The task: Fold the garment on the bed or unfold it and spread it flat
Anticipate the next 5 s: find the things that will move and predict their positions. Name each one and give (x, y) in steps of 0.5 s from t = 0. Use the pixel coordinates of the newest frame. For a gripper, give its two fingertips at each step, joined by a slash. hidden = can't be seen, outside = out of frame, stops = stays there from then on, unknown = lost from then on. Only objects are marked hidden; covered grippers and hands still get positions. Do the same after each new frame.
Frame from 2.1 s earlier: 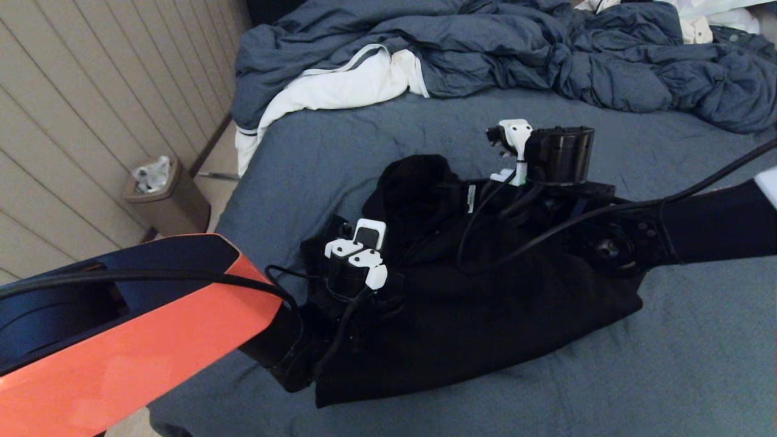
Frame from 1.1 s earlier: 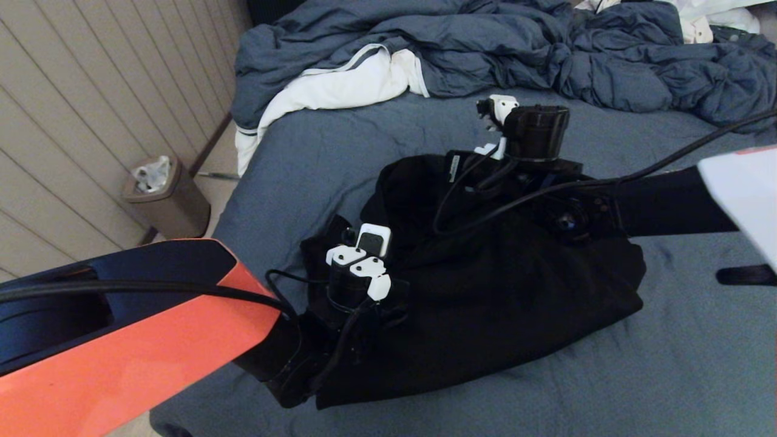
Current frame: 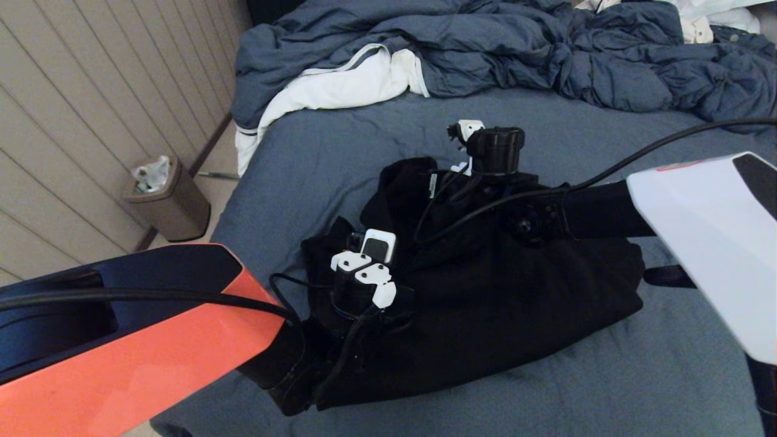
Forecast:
black hoodie: (459, 289) (459, 288) (459, 287) (459, 286) (459, 286) (459, 290) (459, 290) (459, 292) (449, 290) (438, 287) (437, 288)
robot's left gripper: (398, 265)/(400, 266) (398, 266)/(400, 267) (398, 267)/(400, 267) (398, 267)/(400, 267) (398, 269)/(400, 269) (398, 271)/(400, 271) (399, 274)/(401, 274) (399, 275)/(401, 276) (395, 250)/(397, 250) (366, 185)/(368, 185) (365, 192)/(367, 192)
robot's right gripper: (428, 172)/(458, 172) (442, 166)/(445, 166) (447, 152)/(450, 152) (452, 153)/(455, 153) (455, 154)/(458, 154) (461, 195)/(465, 195) (477, 222)/(480, 222) (484, 259)/(487, 259) (485, 272)/(488, 272) (487, 282)/(490, 282) (486, 285)/(489, 285)

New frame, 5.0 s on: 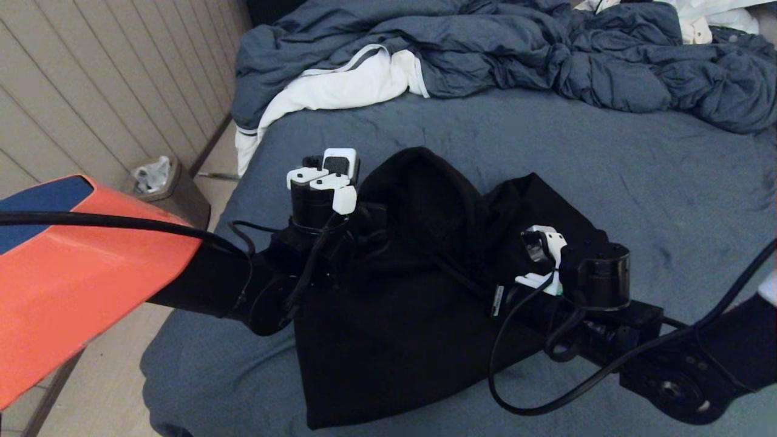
robot's left gripper: (365, 192)/(367, 192) (352, 202)/(379, 204) (345, 196)/(395, 200) (328, 154)/(389, 150) (342, 145)/(373, 139) (392, 140)/(393, 140) (423, 162)/(424, 162) (413, 223)/(415, 223) (404, 192)/(406, 192) (399, 144)/(400, 144) (451, 187)/(452, 187)
robot's right gripper: (486, 285)/(489, 285) (485, 288)/(488, 288) (483, 288)/(487, 288) (484, 291)/(487, 291) (482, 292)/(485, 292) stops

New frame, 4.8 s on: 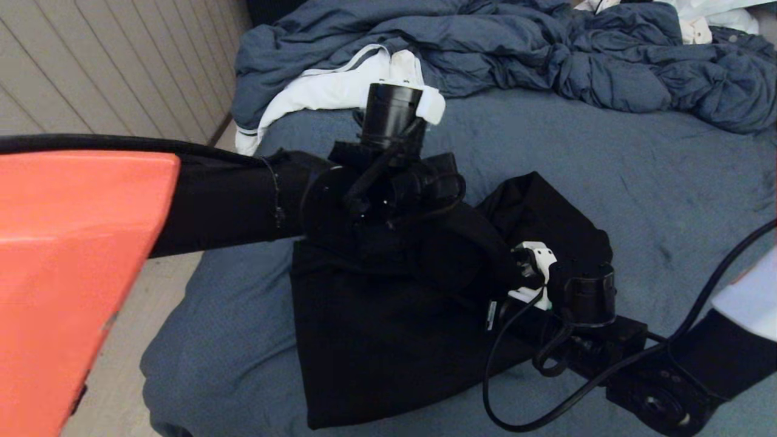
robot's left gripper: (440, 172)/(441, 172) (446, 217)/(448, 217) (469, 271)/(471, 271) (478, 306)/(480, 306) (474, 316)/(476, 316) (465, 304)/(467, 304) (465, 305)/(467, 305) (515, 329)/(517, 330) (463, 269)/(465, 269) (300, 247)/(301, 246) (262, 241)/(263, 241)
robot's right gripper: (480, 297)/(483, 297) (488, 288)/(491, 288) (495, 269)/(498, 269) (498, 267)/(501, 267) (503, 279)/(511, 279) (501, 299)/(534, 289) (544, 300)/(590, 287) (562, 246)/(614, 239) (490, 205)/(537, 209) (434, 234)/(482, 236) (439, 213)/(492, 217)

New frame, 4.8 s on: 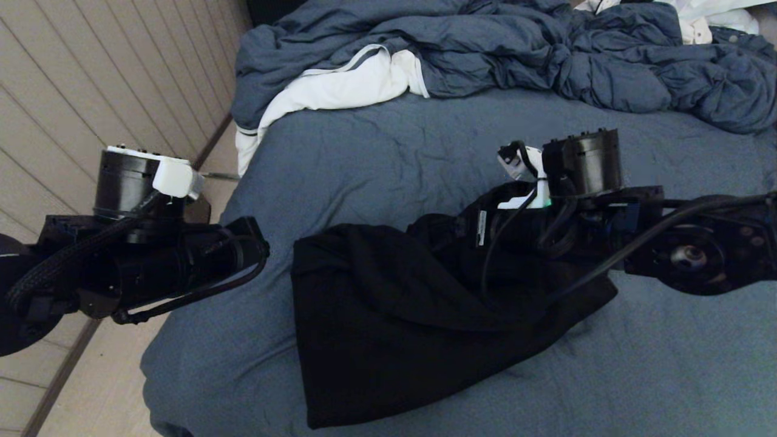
robot's left gripper: (269, 243)/(270, 242) (251, 242)/(252, 242) (245, 250)/(246, 250) (245, 256)/(246, 255) (247, 261)/(249, 260) (250, 263)/(251, 262) (255, 255)/(256, 254) (255, 260)/(256, 259) (258, 268)/(259, 268) (264, 278)/(265, 277) (262, 284)/(263, 284)
robot's right gripper: (439, 223)/(490, 226) (429, 214)/(486, 214) (429, 220)/(465, 214) (444, 283)/(446, 282) (440, 344)/(441, 343) (436, 351)/(438, 350) (458, 313)/(460, 313) (540, 239)/(542, 239) (564, 218)/(566, 218) (564, 208)/(577, 208) (562, 203)/(592, 204)

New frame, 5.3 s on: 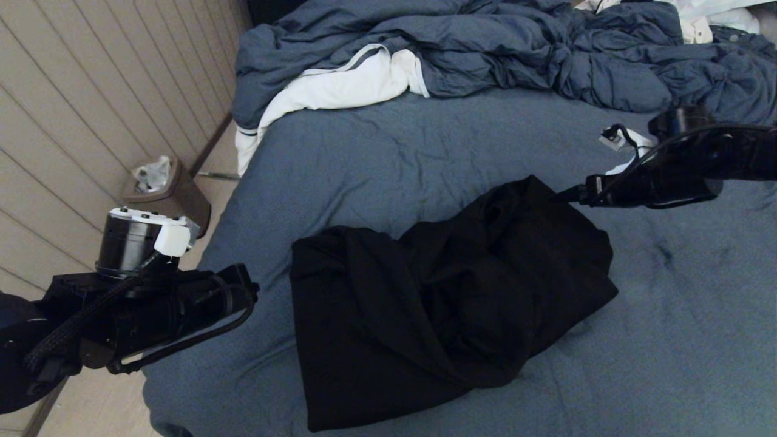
black hoodie: (444, 305) (444, 305) (444, 305) (444, 305) (444, 305) (444, 305) (444, 305) (444, 305) (444, 305) (467, 292) (502, 278)
robot's right gripper: (558, 200)/(588, 202) (546, 216)/(574, 221) (542, 210)/(558, 222) (545, 208)/(557, 221) (546, 232)/(559, 238) (540, 240)/(556, 243) (539, 241)/(556, 243) (543, 243)/(553, 244) (546, 243)/(547, 243) (578, 233)/(579, 233) (636, 224)/(638, 225)

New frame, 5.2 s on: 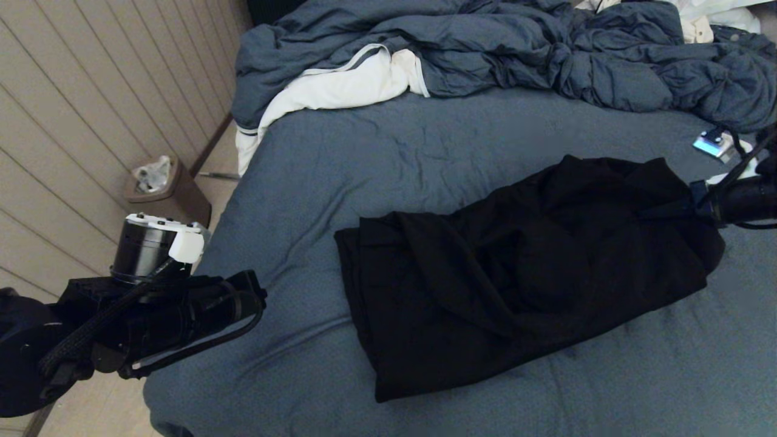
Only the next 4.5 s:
black hoodie: (517, 272) (491, 267) (453, 280) (419, 305) (414, 310) (413, 310) (407, 309) (398, 309) (388, 310) (379, 312)
robot's right gripper: (645, 215)/(646, 216) (572, 172)/(573, 173) (432, 226)/(435, 225) (353, 291)/(356, 288) (349, 307)/(352, 304) (340, 307)/(344, 304) (331, 304)/(359, 283) (318, 286)/(363, 254) (319, 270)/(370, 237) (363, 236)/(384, 226)

